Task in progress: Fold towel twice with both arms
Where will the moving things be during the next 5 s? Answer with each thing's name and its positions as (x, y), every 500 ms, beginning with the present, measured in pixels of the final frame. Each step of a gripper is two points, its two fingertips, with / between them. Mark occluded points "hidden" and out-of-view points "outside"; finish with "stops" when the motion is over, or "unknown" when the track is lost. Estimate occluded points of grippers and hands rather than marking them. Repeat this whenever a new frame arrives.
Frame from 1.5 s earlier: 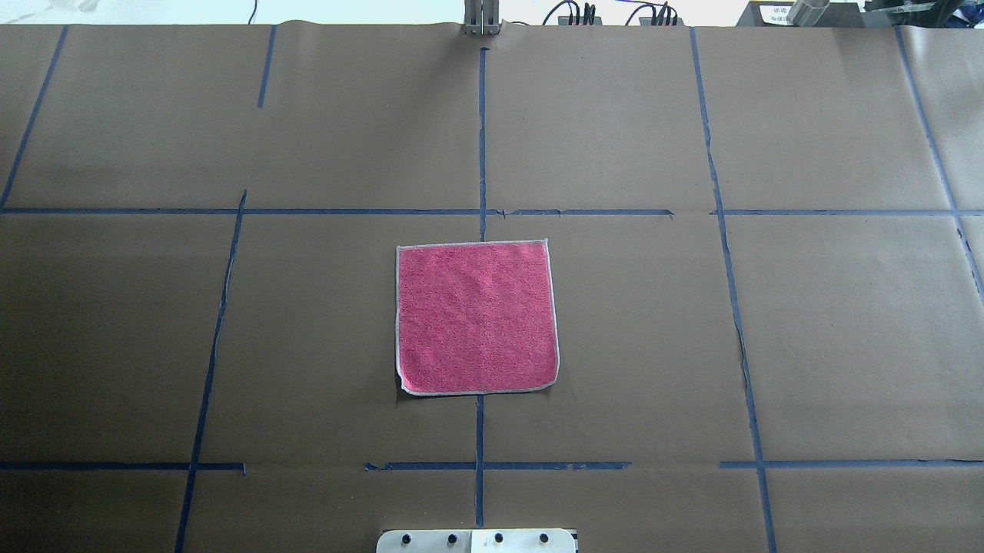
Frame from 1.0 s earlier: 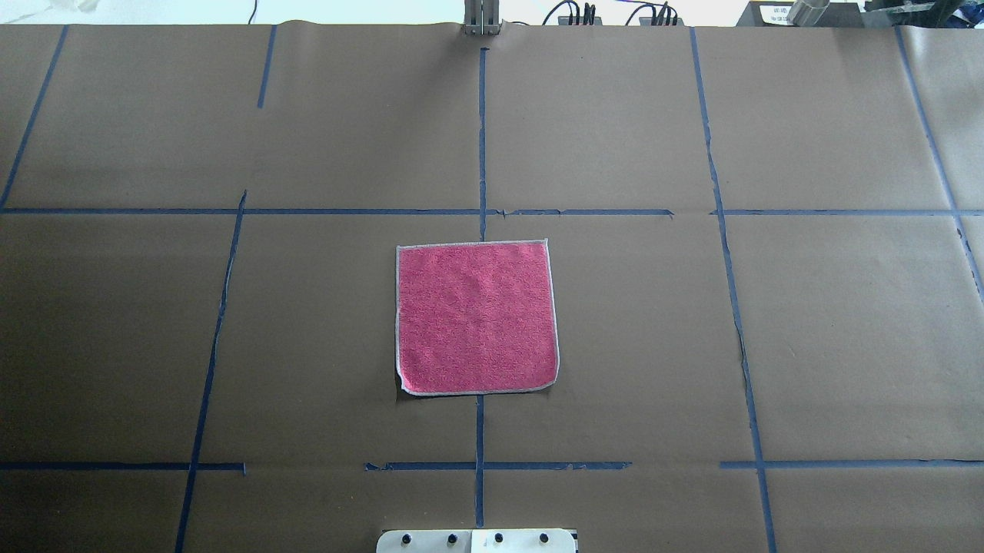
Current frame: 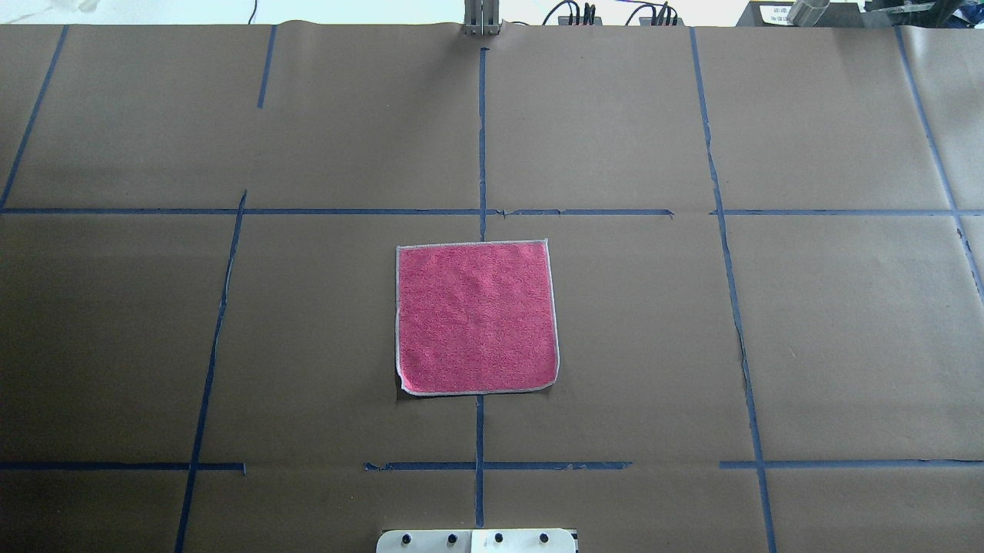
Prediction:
robot's left gripper: outside outside outside (87, 197)/(146, 198) (280, 262)/(339, 241) (354, 334)/(412, 314) (372, 368)/(425, 353) stops
robot's right gripper: outside outside (943, 163)/outside (801, 162)/(857, 162) (681, 199)/(736, 210) (604, 269)/(659, 283) (571, 316)/(624, 332) (539, 354)/(591, 375) (537, 375)/(585, 393) (541, 375)/(580, 389) (541, 370)/(577, 384)

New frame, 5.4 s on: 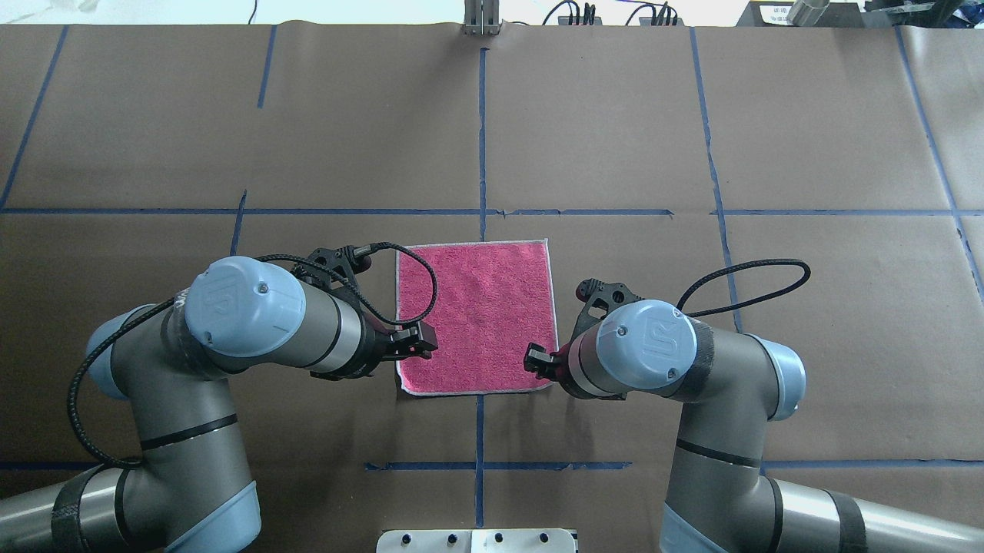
robot's left gripper: (374, 370)/(426, 353) (374, 370)/(427, 354) (375, 370)/(427, 354) (375, 370)/(427, 354) (375, 372)/(427, 356) (379, 390)/(429, 374) (384, 390)/(426, 376) (389, 385)/(426, 374) (388, 384)/(423, 375) (398, 381)/(413, 377) (404, 377)/(405, 377)
robot's right gripper: (540, 373)/(573, 386) (534, 373)/(561, 383) (541, 371)/(562, 379) (549, 372)/(557, 375) (550, 372)/(551, 372) (547, 369)/(548, 369) stops

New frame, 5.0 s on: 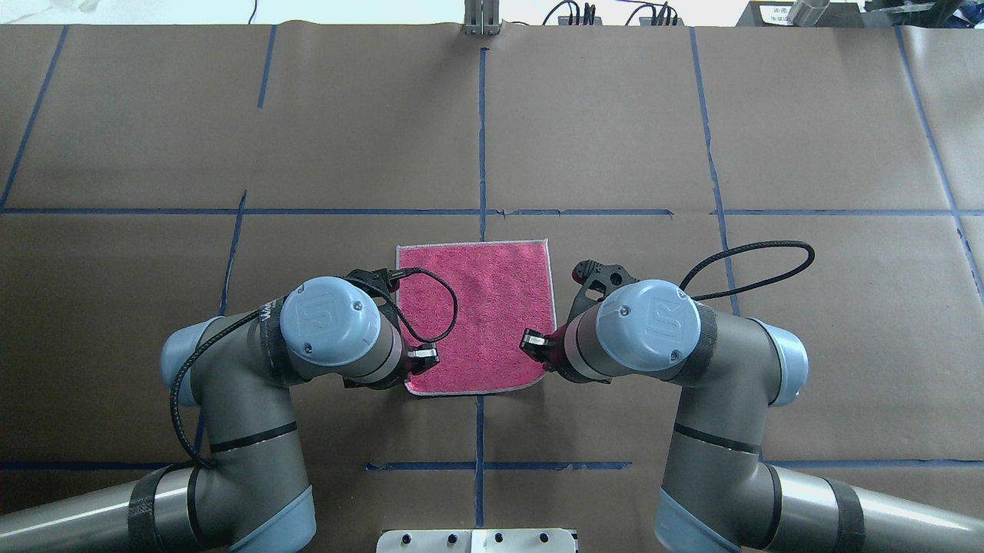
pink and grey towel: (477, 318) (475, 310) (475, 288) (475, 283) (475, 282) (475, 274) (475, 265) stops
robot's left gripper: (404, 377)/(405, 377) (402, 358)/(402, 358) (390, 318)/(390, 318) (391, 300)/(392, 300) (398, 275)/(398, 274) (397, 253)/(398, 253) (393, 249)/(400, 247) (365, 233)/(411, 211) (352, 236)/(405, 213) (316, 232)/(373, 215) (300, 217)/(358, 201)
robot's right gripper: (548, 364)/(549, 364) (548, 349)/(549, 349) (559, 317)/(559, 317) (557, 286)/(557, 286) (539, 252)/(540, 253) (542, 229)/(543, 229) (538, 218)/(539, 219) (531, 194)/(564, 214) (527, 187)/(576, 214) (531, 240)/(581, 264) (538, 284)/(589, 305)

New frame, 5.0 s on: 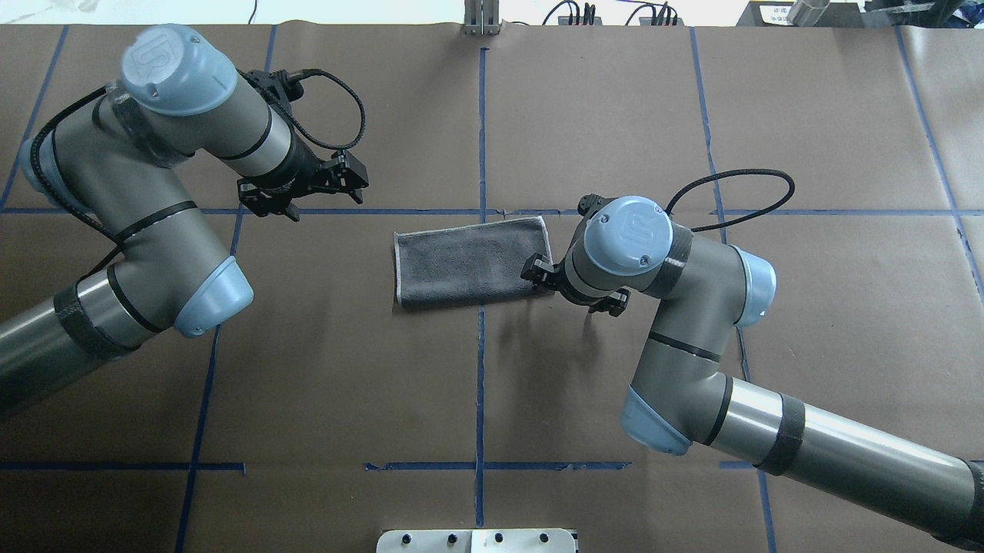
robot's left gripper: (300, 217)/(357, 201) (297, 217)/(355, 201) (297, 217)/(355, 201) (296, 218)/(354, 202) (299, 222)/(357, 206) (329, 267)/(386, 250) (364, 302)/(415, 283) (380, 300)/(422, 283) (388, 296)/(419, 284) (392, 297)/(421, 286) (394, 304)/(422, 293)
robot's right gripper: (538, 285)/(589, 306) (537, 278)/(587, 299) (535, 274)/(582, 294) (542, 277)/(568, 288) (544, 267)/(571, 279) (543, 249)/(575, 264) (543, 230)/(586, 252) (545, 215)/(596, 242) (551, 209)/(602, 237) (555, 203)/(606, 232) (556, 201)/(607, 230)

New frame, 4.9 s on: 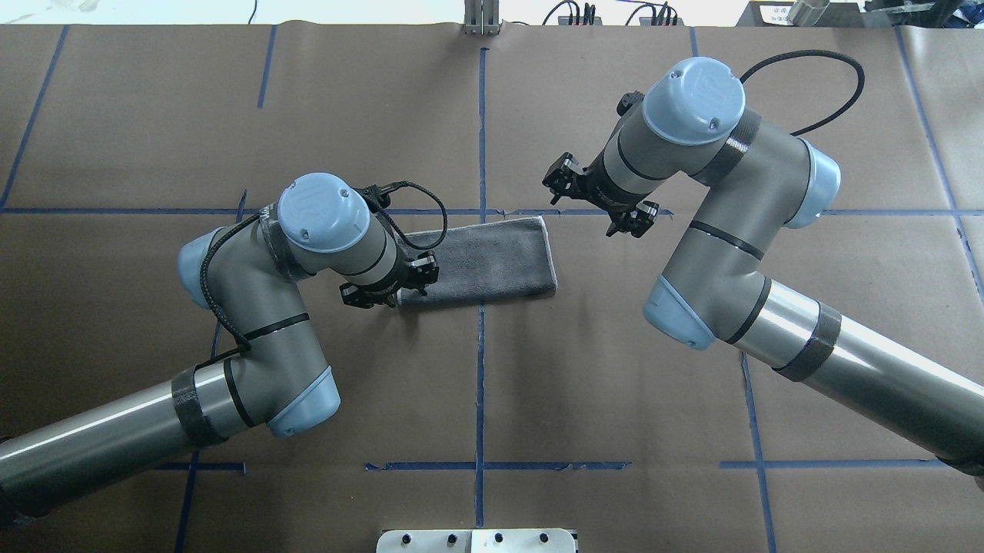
pink and grey towel: (475, 263) (478, 263) (484, 262) (491, 260) (497, 259) (507, 254) (521, 246) stops
robot's left gripper: (393, 303)/(422, 292) (398, 303)/(418, 295) (411, 299)/(411, 299) (430, 290)/(431, 290) (463, 273)/(464, 273) (504, 245)/(505, 244) (541, 230)/(542, 230) (558, 240)/(559, 240) (557, 245)/(577, 237) (519, 227)/(571, 206) (406, 190)/(462, 170)
robot's right gripper: (556, 201)/(607, 230) (557, 200)/(608, 229) (560, 201)/(611, 230) (567, 203)/(618, 232) (577, 207)/(628, 236) (599, 215)/(652, 243) (617, 218)/(670, 245) (620, 217)/(673, 243) (621, 214)/(675, 240) (628, 212)/(682, 237) (675, 222)/(732, 238)

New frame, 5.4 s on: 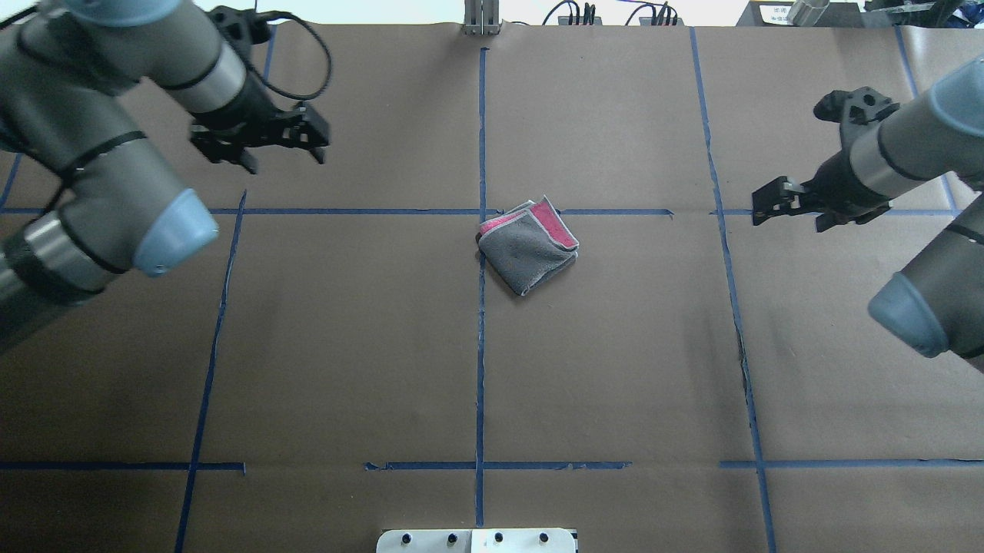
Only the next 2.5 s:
robot's left gripper: (257, 170)/(319, 161) (1, 155)/(70, 161) outside outside outside outside
robot's right gripper: (754, 219)/(813, 225) (918, 203)/(979, 193) outside outside outside outside

